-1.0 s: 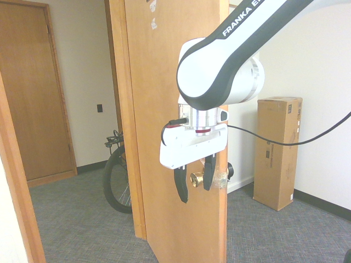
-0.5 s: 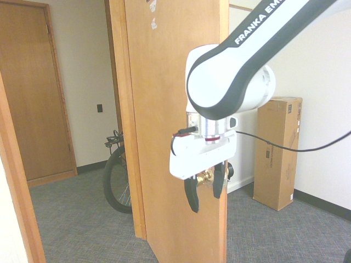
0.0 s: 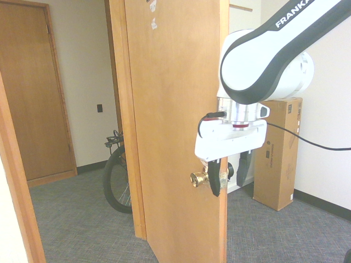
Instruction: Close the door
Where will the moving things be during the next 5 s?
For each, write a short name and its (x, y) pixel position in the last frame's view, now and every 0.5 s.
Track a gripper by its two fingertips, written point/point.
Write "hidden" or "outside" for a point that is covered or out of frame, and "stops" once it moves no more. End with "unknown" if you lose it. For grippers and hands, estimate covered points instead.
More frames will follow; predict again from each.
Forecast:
wooden door with brass knob: (180, 129) (180, 129) (180, 129) (180, 129) (173, 129) (138, 129) (109, 128) (100, 127) stops
robot gripper: (217, 196)/(240, 186) (245, 176)/(268, 172) (263, 166)/(286, 164) (260, 151)/(282, 152) (218, 147)/(238, 151) (154, 148)/(177, 151) (123, 154)/(146, 155) (122, 154)/(145, 151) (115, 148)/(135, 145) (102, 141)/(115, 141) (89, 135)/(95, 136)

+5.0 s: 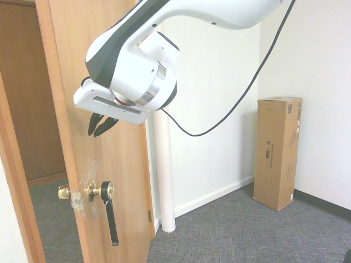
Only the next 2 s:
wooden door with brass knob: (101, 127) (91, 126) (82, 126) (77, 126) (77, 126)
robot gripper: (89, 135)/(95, 136) (67, 137)/(71, 138) (49, 144)/(51, 145) (40, 152)/(42, 154) (40, 152)/(42, 154)

